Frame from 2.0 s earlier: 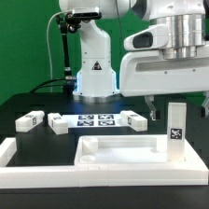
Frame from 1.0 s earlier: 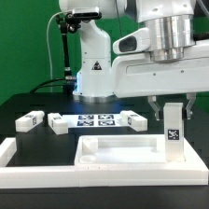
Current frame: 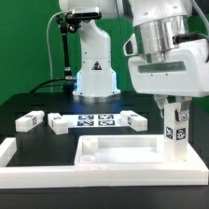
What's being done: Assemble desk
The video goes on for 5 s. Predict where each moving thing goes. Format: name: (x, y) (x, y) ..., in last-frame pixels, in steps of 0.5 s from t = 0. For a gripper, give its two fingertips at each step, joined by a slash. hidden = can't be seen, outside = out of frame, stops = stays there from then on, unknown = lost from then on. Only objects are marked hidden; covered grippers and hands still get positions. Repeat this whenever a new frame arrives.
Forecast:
white desk leg: (176, 133) (177, 133) (178, 133) (166, 132) stops
white square tabletop: (132, 153) (132, 153) (130, 149) (123, 151) stops
gripper: (170, 118)/(181, 120) (174, 117)/(180, 120) (184, 118)/(182, 122) (186, 117)/(181, 124) (188, 107)/(185, 114) (191, 100)/(189, 105) (193, 92)/(195, 96) (184, 91)/(199, 92) (168, 101)/(191, 97) (161, 103)/(189, 98) (152, 112)/(177, 107)

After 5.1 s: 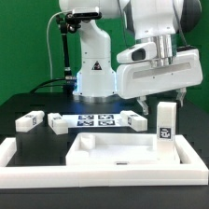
white desk leg: (135, 121) (135, 121) (135, 121) (135, 121) (135, 120) (135, 118) (135, 116) (132, 99) (116, 80) (110, 88) (95, 86)
gripper: (151, 113)/(176, 108) (145, 111)/(167, 105) (138, 110)/(160, 104) (129, 121)/(151, 116) (126, 121)/(148, 117) (128, 121)/(143, 119) (131, 120)/(141, 119) (133, 100)/(143, 99) (106, 71)/(118, 69) (105, 80)/(118, 79) (88, 67)/(103, 65)

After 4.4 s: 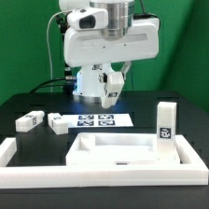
white desk leg: (113, 89) (98, 87) (84, 85) (77, 90) (69, 94) (73, 106) (76, 116) (76, 120) (78, 124) (79, 127) (79, 128)
gripper: (106, 79)/(118, 77) (90, 66)/(106, 65) (75, 69)/(91, 69) (63, 63)/(79, 62) (59, 74)/(75, 74) (66, 91)/(83, 90) (67, 99)/(83, 99) (67, 104)/(83, 104) (70, 108)/(86, 107) (71, 112)/(87, 112) (63, 112)/(95, 112)

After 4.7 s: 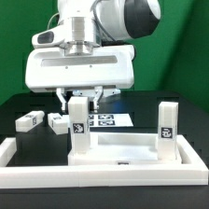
white desk leg: (168, 131) (168, 131) (168, 131) (169, 131) (170, 130) (172, 130) (175, 131) stops
white desk leg: (79, 128) (79, 128) (79, 128) (80, 128) (80, 128) (80, 127) (84, 128) (87, 128) (87, 128) stops
white square tabletop: (125, 151) (125, 151) (125, 151) (126, 150) (128, 150) (130, 150) (131, 151) stops
gripper: (71, 112)/(87, 112) (62, 112)/(96, 112) (63, 110)/(98, 107) (67, 106)/(102, 100) (60, 113)/(95, 107) (70, 112)/(85, 109) (76, 111)/(87, 111) (89, 112)/(91, 114) (80, 114)/(102, 113) (72, 115)/(106, 111) (72, 118)/(106, 114)

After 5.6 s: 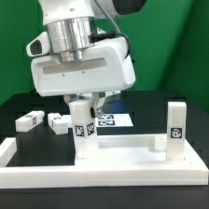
white desk leg: (84, 130) (86, 131) (86, 131) (86, 131) (86, 131) (86, 131) (87, 132) stops
gripper: (81, 117)/(93, 117) (89, 117)/(91, 119) (91, 116)/(97, 119) (81, 116)/(108, 115) (70, 116)/(104, 112) (79, 115)/(93, 114) (86, 115)/(93, 117) (96, 115)/(96, 118) (86, 116)/(105, 118) (74, 115)/(108, 113) (81, 117)/(104, 116)

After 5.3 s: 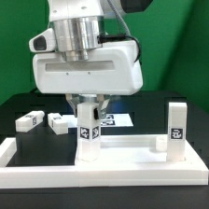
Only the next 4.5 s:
gripper: (82, 117)/(97, 118) (87, 118)/(89, 120) (85, 117)/(92, 121) (76, 119)/(104, 119) (67, 122)/(103, 118) (77, 120)/(93, 120) (80, 119)/(87, 121) (83, 119)/(86, 122) (89, 119)/(85, 123) (88, 119)/(103, 123)

